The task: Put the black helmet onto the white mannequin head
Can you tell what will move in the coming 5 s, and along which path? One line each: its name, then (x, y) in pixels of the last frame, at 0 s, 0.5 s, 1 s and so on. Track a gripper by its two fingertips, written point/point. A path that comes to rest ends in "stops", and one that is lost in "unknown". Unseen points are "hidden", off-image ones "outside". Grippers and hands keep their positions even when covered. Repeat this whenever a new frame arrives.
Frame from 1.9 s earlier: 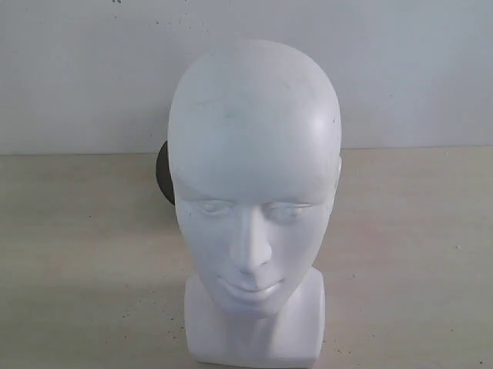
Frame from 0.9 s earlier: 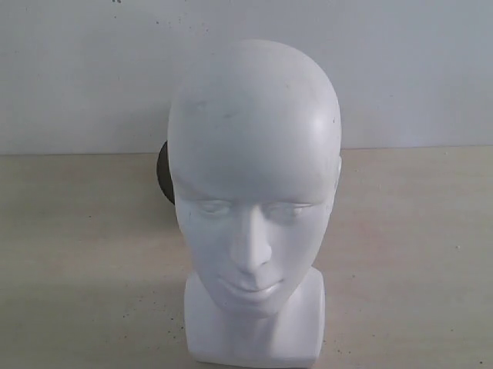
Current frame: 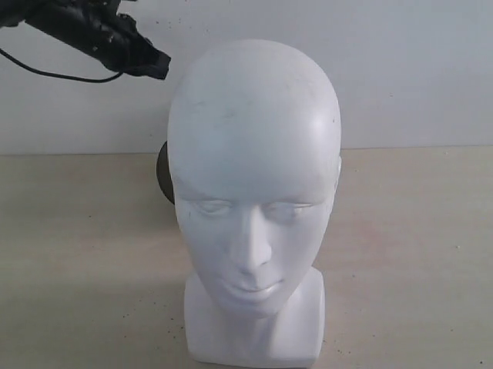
black helmet with visor: (230, 169) (229, 169) (227, 170) (226, 171) (225, 173) (181, 173) (91, 189) (70, 234) (68, 273) (67, 281) (64, 280)
left gripper: (166, 77)/(170, 59) (186, 120)/(193, 103) (201, 143)/(209, 128) (199, 151)/(206, 139) (196, 160)/(203, 151) (165, 142)/(172, 134) (72, 132)/(77, 123) (0, 146)/(0, 135) outside outside outside

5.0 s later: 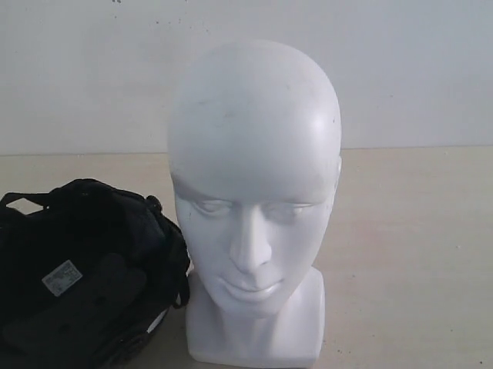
black helmet with visor: (65, 279) (54, 283) (54, 283) (55, 283) (54, 283) (52, 283) (51, 283) (51, 283) (48, 282) (45, 279) (50, 265)
left gripper: outside (14, 215)/(20, 200) (11, 205)/(18, 189) (39, 264)/(50, 241) (71, 306)/(83, 276) (96, 322)/(107, 287) (107, 336)/(121, 302) (111, 349)/(128, 320) (115, 351)/(132, 325) (119, 347)/(132, 324) (104, 278)/(117, 260)

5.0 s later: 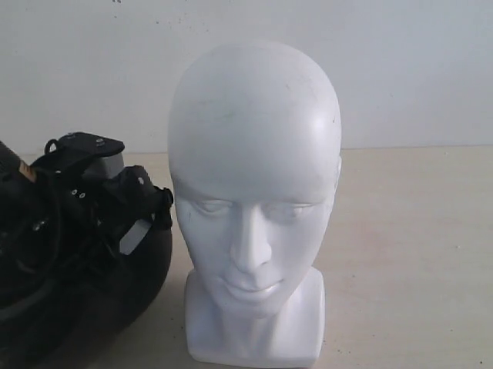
black helmet with visor: (54, 265) (12, 244) (0, 149) (0, 46) hidden hidden (0, 4) hidden hidden (0, 0) (0, 0)
left gripper: (108, 278)/(120, 260) (55, 266)/(68, 248) (13, 177)/(26, 154) (0, 73)/(9, 48) outside outside outside outside outside outside outside

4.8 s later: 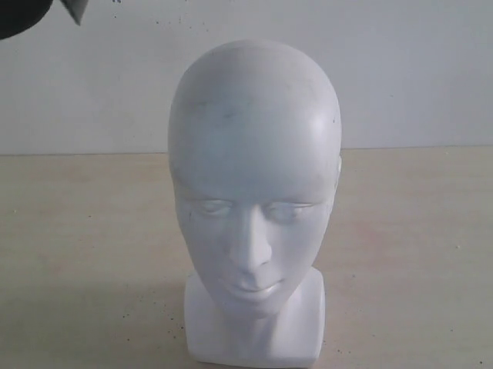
black helmet with visor: (0, 0) hidden hidden hidden (347, 0) (347, 0) (344, 0) (337, 7) (328, 18) (319, 30) (310, 35)
left gripper: outside outside outside outside outside (212, 0)/(223, 0) (210, 0)/(221, 0) (204, 0)/(215, 0) (197, 0)/(209, 0) (190, 0)/(202, 0) (173, 0)/(187, 0)

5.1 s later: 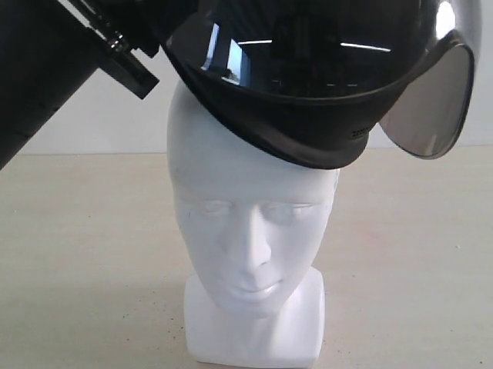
black helmet with visor: (308, 35) (297, 40) (292, 48) (287, 60) (282, 74) (276, 87) (274, 101) (274, 115) (285, 116) (288, 122) (268, 131)
left gripper: (169, 0)/(183, 0) (151, 0)/(162, 0) (144, 0)/(154, 5) (149, 3)/(154, 25) (143, 28)/(148, 52) (134, 57)/(140, 80) (133, 84)/(138, 105) (136, 108)/(139, 129) (144, 122)/(145, 144) (142, 141)/(140, 165) (101, 186)/(107, 203)

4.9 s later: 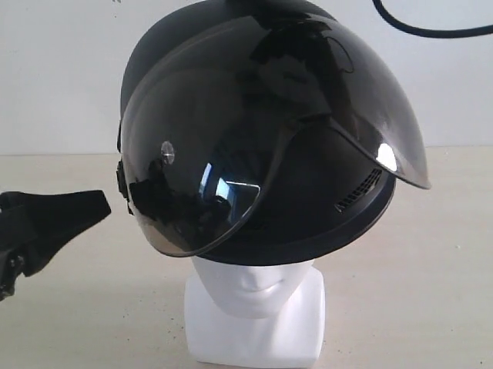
black helmet with visor: (268, 131) (268, 131) (268, 131) (268, 131) (268, 131) (268, 131) (268, 131) (269, 131) (257, 130) (249, 128) (241, 126)
left gripper: (103, 194)/(109, 211) (91, 154)/(100, 173) (79, 114)/(90, 136) outside outside (73, 77)/(80, 100) (89, 73)/(95, 95) (116, 66)/(121, 86) (118, 60)/(122, 81) stops
right gripper: (251, 2)/(265, 12) outside outside outside (480, 11)/(481, 32) (416, 44)/(422, 67) (385, 63)/(394, 87) (387, 66)/(397, 91) (381, 78)/(391, 106) (377, 84)/(385, 112) (373, 93)/(379, 120)

